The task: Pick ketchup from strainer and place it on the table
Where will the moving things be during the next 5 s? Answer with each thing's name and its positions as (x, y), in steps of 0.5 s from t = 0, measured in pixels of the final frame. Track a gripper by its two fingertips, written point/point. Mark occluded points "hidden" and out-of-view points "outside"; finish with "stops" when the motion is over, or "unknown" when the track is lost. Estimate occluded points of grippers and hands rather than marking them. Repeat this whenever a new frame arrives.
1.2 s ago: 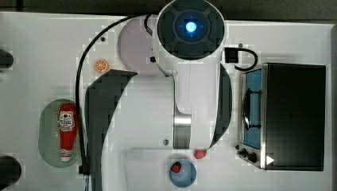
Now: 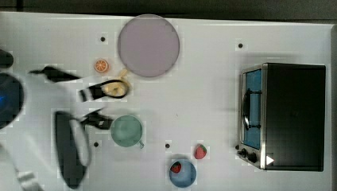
red ketchup bottle: hidden (68, 131) (68, 131) (68, 131) (66, 132) (63, 132) (66, 129) (86, 115) (106, 100) hidden hidden
gripper: (103, 119)/(73, 107) (54, 132)/(22, 128) (54, 128)/(26, 129) (76, 128)/(52, 127) (79, 128)/(57, 126) (75, 128)/(60, 127) (59, 135)/(42, 131) (55, 134)/(36, 133) (90, 101)/(70, 100) (165, 80)/(145, 76) (211, 96)/(193, 90)

